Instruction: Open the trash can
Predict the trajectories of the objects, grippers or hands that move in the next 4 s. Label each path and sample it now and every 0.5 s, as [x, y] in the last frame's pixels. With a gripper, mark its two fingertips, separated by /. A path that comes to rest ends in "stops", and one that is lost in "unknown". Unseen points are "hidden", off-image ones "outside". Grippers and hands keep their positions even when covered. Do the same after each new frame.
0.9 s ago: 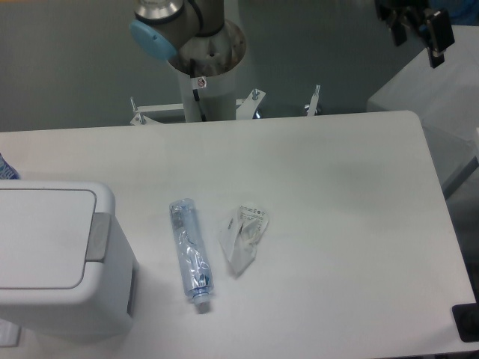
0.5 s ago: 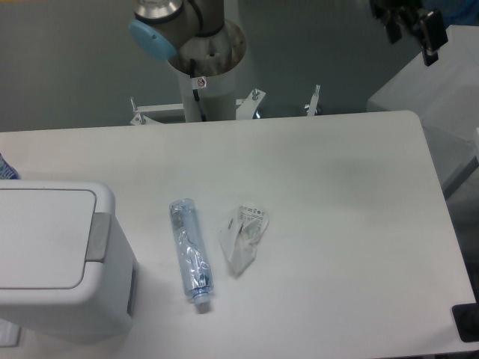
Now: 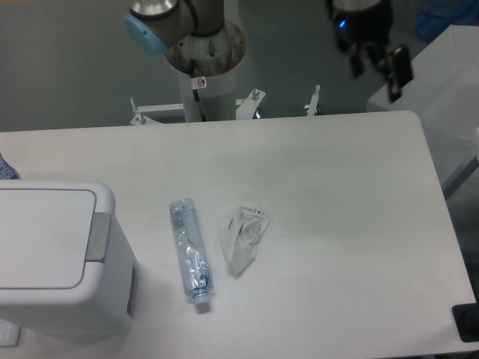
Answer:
gripper: [395, 95]/[363, 71] [340, 149]/[288, 137] [297, 169]/[238, 165] [213, 216]/[154, 215] [185, 227]/[127, 227] [177, 230]/[118, 231] [176, 232]/[118, 234] [169, 234]/[111, 236] [168, 235]/[111, 237]

